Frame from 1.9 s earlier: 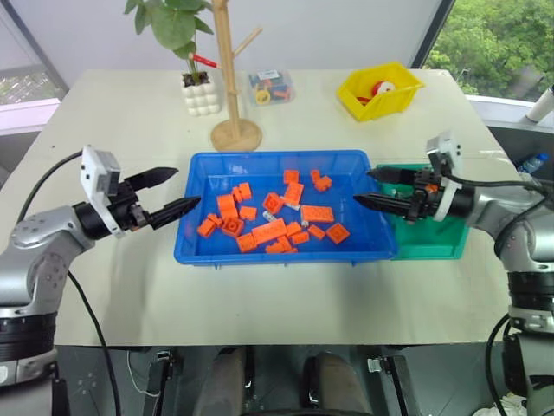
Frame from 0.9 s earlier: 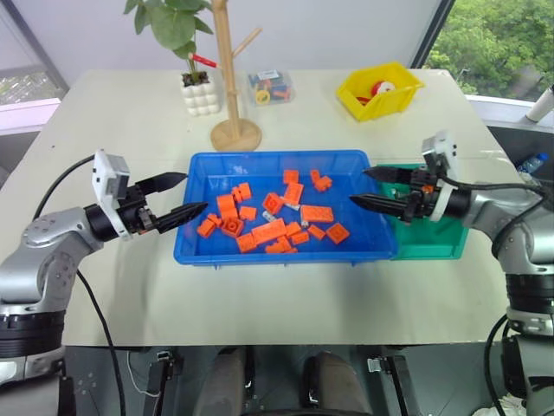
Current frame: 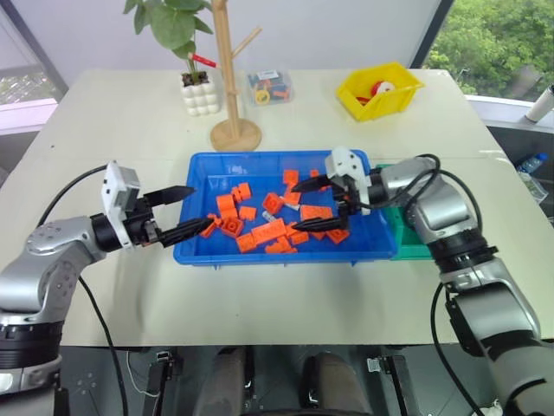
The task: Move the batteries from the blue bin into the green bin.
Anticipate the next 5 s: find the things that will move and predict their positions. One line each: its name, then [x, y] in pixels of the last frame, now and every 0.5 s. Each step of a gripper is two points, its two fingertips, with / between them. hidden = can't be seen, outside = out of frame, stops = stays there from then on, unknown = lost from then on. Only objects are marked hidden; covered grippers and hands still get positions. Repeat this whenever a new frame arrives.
long orange brick: [268, 231] [268, 231] [266, 228] [255, 187] [259, 182] stops
grey battery: [273, 219] [273, 219] hidden [273, 219] [270, 219] [269, 219] [272, 218] [272, 218] [271, 218] [317, 182] [363, 146]
left gripper: [196, 189]/[214, 219] [194, 191]/[214, 222] [194, 191]/[215, 221] [195, 188]/[217, 218] [196, 187]/[219, 217] [197, 187]/[219, 216] [197, 187]/[219, 214] [195, 188]/[218, 213] [193, 185]/[218, 210] [210, 168]/[232, 195] [227, 151]/[246, 181]
right gripper: [291, 190]/[291, 227] [270, 207]/[275, 243] [261, 215]/[267, 241] [254, 177]/[252, 197] [263, 140]/[250, 171] [281, 165]/[263, 194] [280, 204]/[259, 230] [279, 212]/[260, 237] [267, 211]/[256, 226] [311, 178]/[304, 188] [356, 144]/[351, 149]

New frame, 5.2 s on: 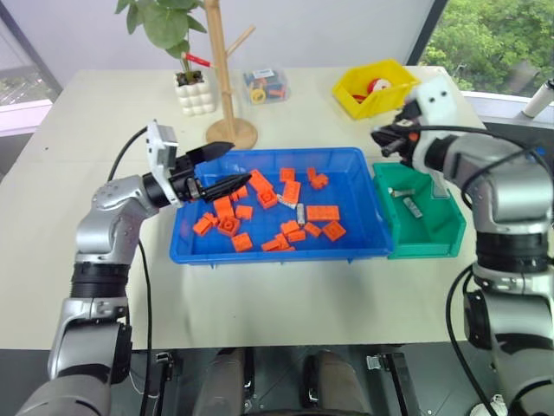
grey battery: [381, 132] [398, 178] [403, 209] hidden hidden hidden hidden hidden hidden hidden hidden
medium orange brick: [292, 192] [295, 192] [297, 192] [296, 192] [295, 192] [294, 191] [291, 185] [293, 161] [316, 168] [307, 178] [308, 181]
left gripper: [234, 145]/[252, 175] [244, 150]/[259, 180] [245, 155]/[259, 185] [235, 159]/[252, 189] [225, 164]/[244, 193] [221, 166]/[242, 195] [220, 167]/[242, 196] [218, 167]/[241, 195] [219, 168]/[241, 195] [216, 169]/[239, 197] [212, 172]/[236, 201]
right gripper: [374, 131]/[370, 133] [412, 155]/[396, 164] [413, 172]/[388, 185] [364, 178]/[337, 189] [315, 185]/[287, 194] [302, 190]/[277, 197] [300, 184]/[277, 188] [305, 166]/[286, 172] [327, 166]/[305, 174] [312, 161]/[286, 179] [294, 190]/[273, 210]

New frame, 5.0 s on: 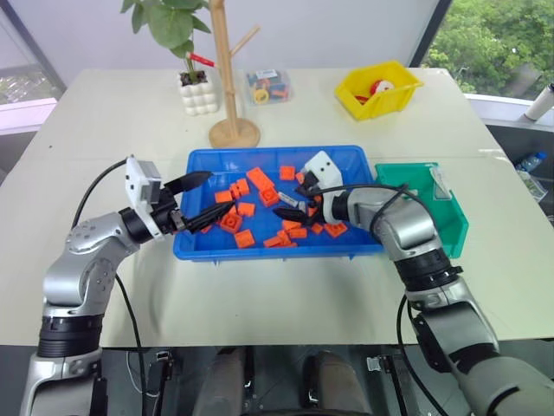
grey battery: [287, 199] [285, 193] [310, 155] [395, 140] [418, 177] [403, 214] hidden hidden [403, 214] hidden hidden
left gripper: [212, 172]/[236, 201] [211, 170]/[236, 199] [218, 164]/[241, 196] [245, 160]/[260, 194] [253, 159]/[266, 192] [248, 162]/[262, 194] [240, 166]/[257, 198] [234, 170]/[253, 202] [232, 171]/[253, 202] stops
right gripper: [294, 190]/[273, 210] [283, 189]/[276, 196] [307, 153]/[304, 159] [391, 139]/[386, 144] [424, 167]/[413, 174] [424, 171]/[391, 186] [333, 177]/[303, 189] [315, 194]/[287, 207] [305, 204]/[280, 219] [307, 202]/[282, 220] [316, 206]/[293, 225]

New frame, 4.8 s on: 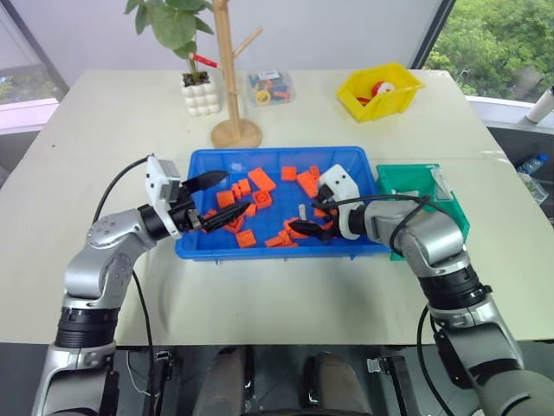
grey battery: [302, 213] [302, 213] [303, 213] [303, 212] [320, 218] [324, 219] [325, 217] [325, 214] [325, 212] [327, 216] [329, 223]
square orange brick: [337, 228] [337, 228] [337, 228] [337, 228] [350, 231] stops
small orange brick: [293, 224] [293, 224] [293, 224] [292, 220] [293, 211] [299, 203] stops
small orange brick: hidden [314, 226] hidden [319, 231] [330, 239] stops
right gripper: [313, 204]/[288, 224] [321, 209]/[301, 226] [314, 213]/[296, 231] [307, 209]/[291, 227] [301, 205]/[294, 217] [305, 180]/[297, 200] [314, 190]/[308, 212] [323, 208]/[317, 231] stops

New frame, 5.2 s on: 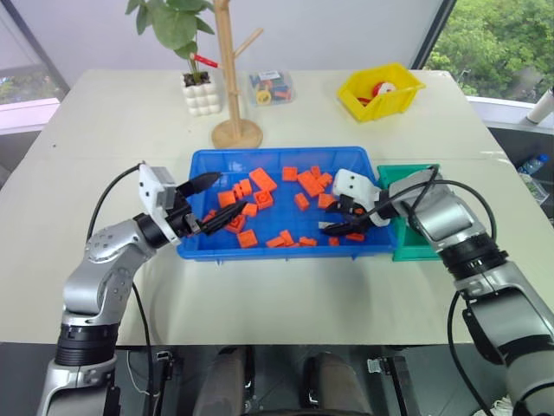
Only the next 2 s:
grey battery: [330, 225] [331, 223] [356, 173] [402, 175] [409, 196]
left gripper: [221, 174]/[247, 202] [220, 174]/[246, 203] [247, 164]/[260, 201] [279, 161]/[282, 201] [284, 165]/[287, 203]
right gripper: [325, 210]/[321, 231] [326, 218]/[325, 227] [354, 169]/[351, 177] [409, 164]/[396, 178] [424, 174]/[402, 197]

